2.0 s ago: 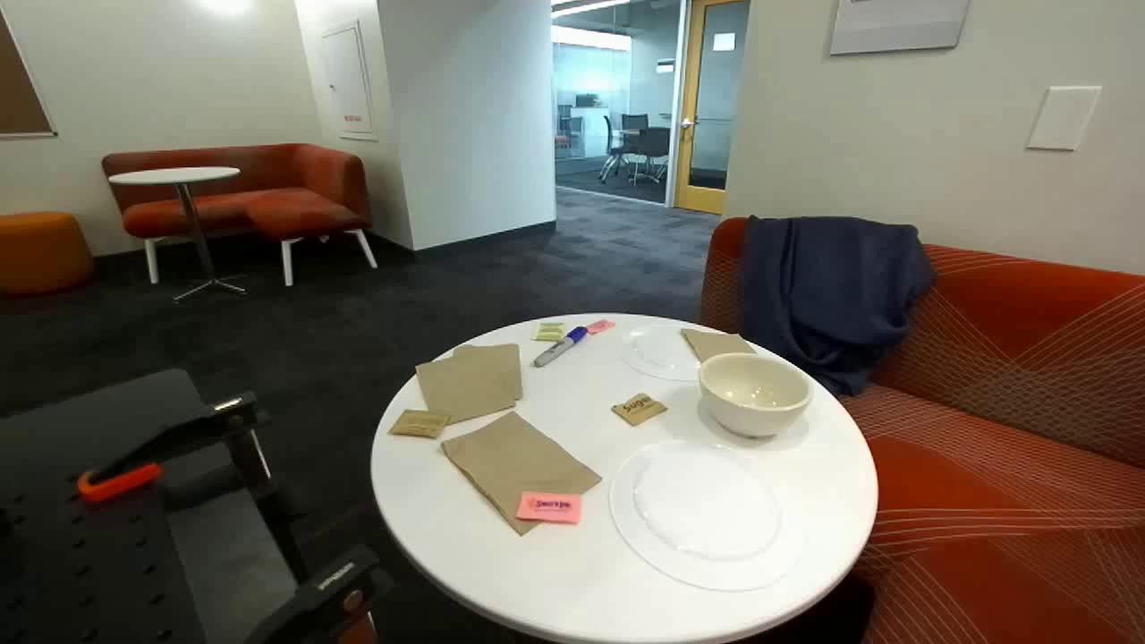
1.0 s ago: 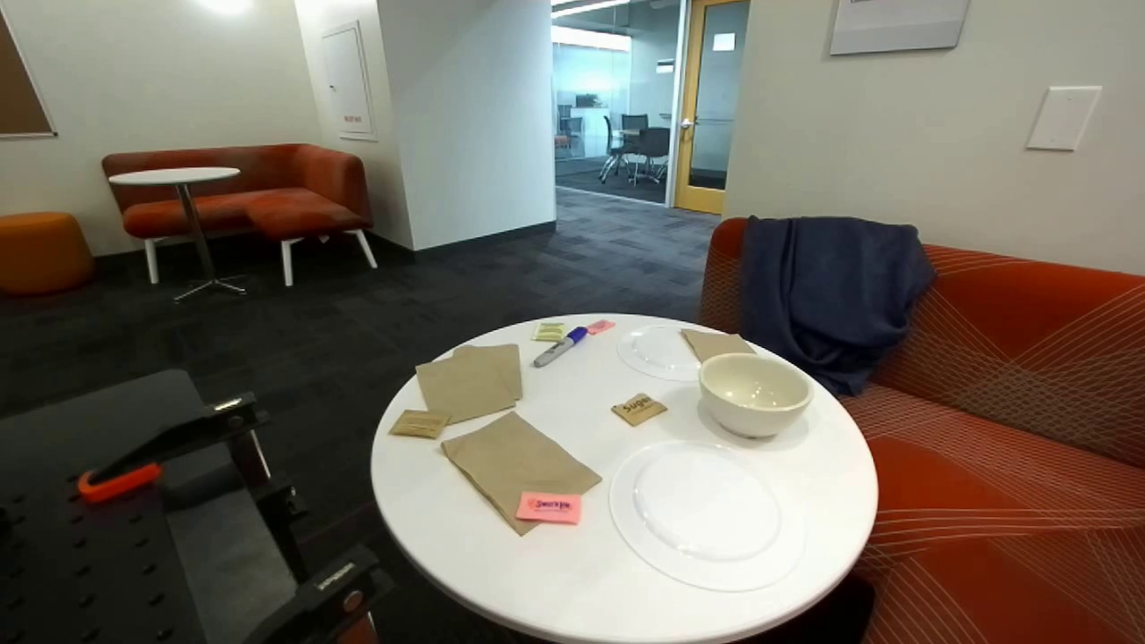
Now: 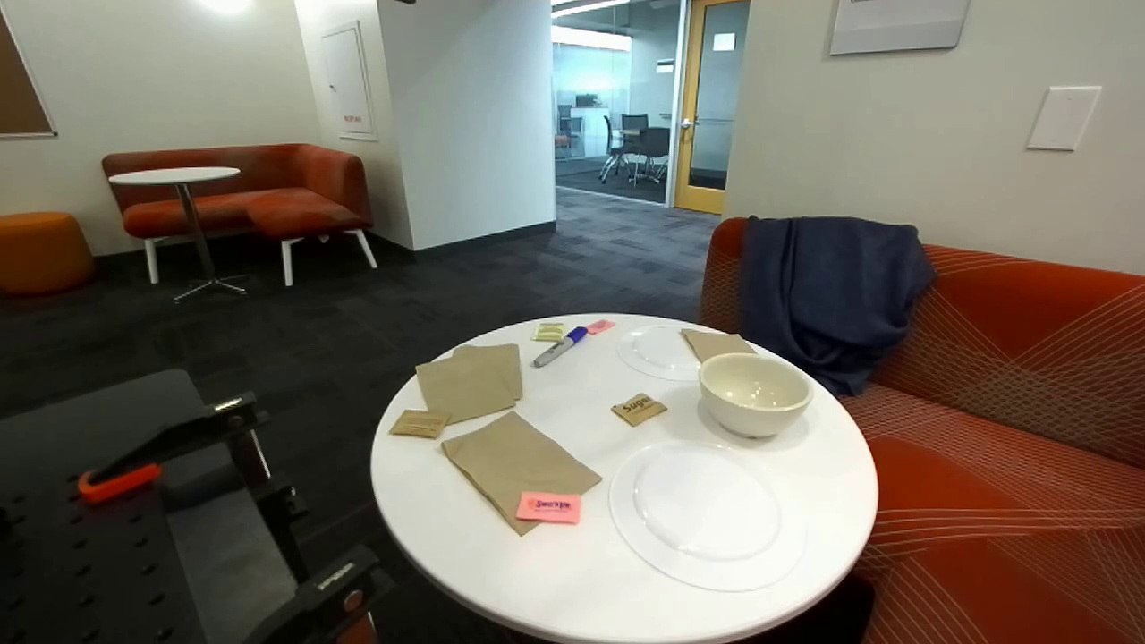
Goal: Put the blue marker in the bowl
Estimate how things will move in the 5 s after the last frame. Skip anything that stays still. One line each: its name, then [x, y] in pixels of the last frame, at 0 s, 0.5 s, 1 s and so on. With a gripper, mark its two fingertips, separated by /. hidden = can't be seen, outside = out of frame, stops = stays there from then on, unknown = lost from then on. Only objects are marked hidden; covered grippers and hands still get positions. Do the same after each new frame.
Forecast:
gripper: outside/[409, 1] [504, 53]/[433, 64] [538, 113]/[467, 122] [554, 181]/[486, 183] [568, 213]/[509, 213] [563, 229]/[516, 228] [562, 255]/[521, 252] [562, 256]/[521, 252] [565, 276]/[524, 270] [571, 301]/[532, 293] [578, 319]/[538, 310]

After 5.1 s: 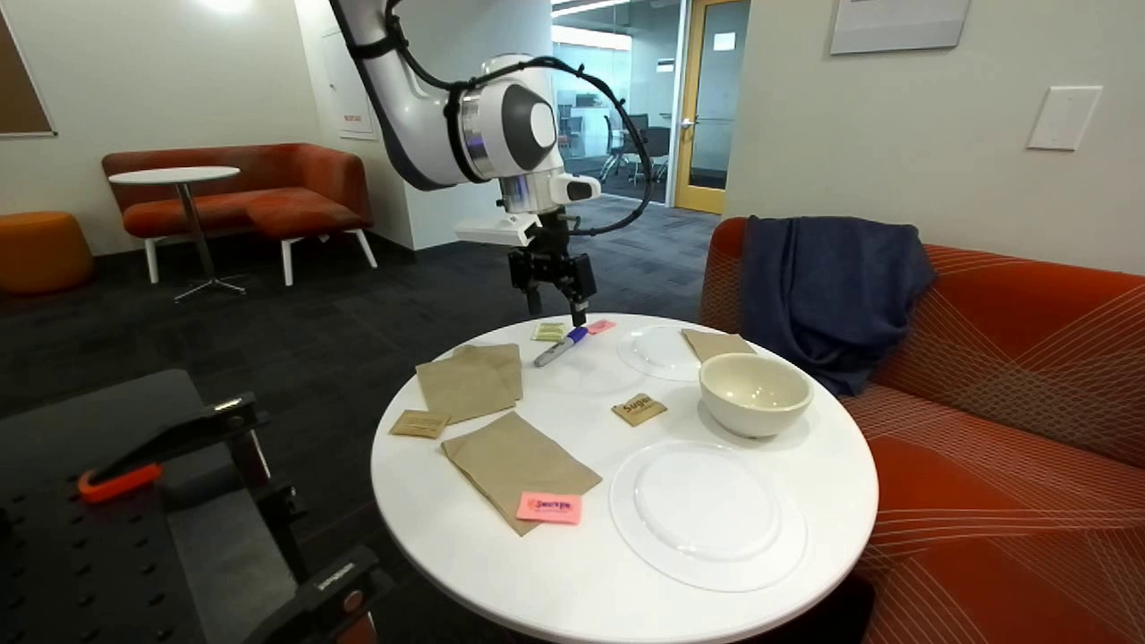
blue marker: [560, 347] [560, 347] [560, 347] [560, 347] [560, 343] [563, 331] [574, 315] [595, 294] [630, 287] [685, 289] [747, 291]
gripper: [579, 323]/[538, 314] [578, 337]/[537, 327] [582, 343]/[542, 332] [583, 349]/[551, 340] [574, 343]/[564, 340] [576, 339]/[566, 335] [588, 308]/[577, 305] [609, 286]/[598, 284] [644, 286]/[633, 283] [705, 292]/[694, 288] [773, 287]/[762, 282]

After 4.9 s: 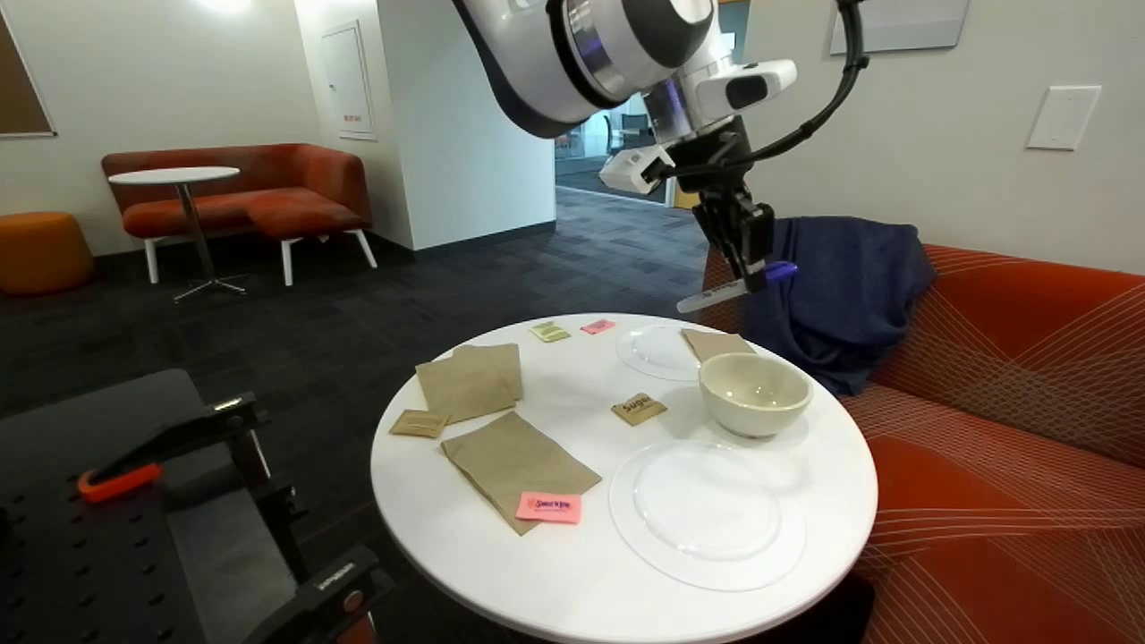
blue marker: [737, 288] [774, 300] [789, 323] [795, 335] [790, 348] [783, 362] [776, 376] stops
gripper: [757, 289]/[746, 284] [795, 300]/[786, 294] [807, 328]/[799, 322] [814, 334]/[806, 327] [806, 345]/[799, 337] [807, 344]/[788, 323] [806, 314]/[778, 290] [775, 279]/[741, 259] [721, 252]/[683, 234] [670, 239]/[628, 220] [643, 248]/[601, 228]

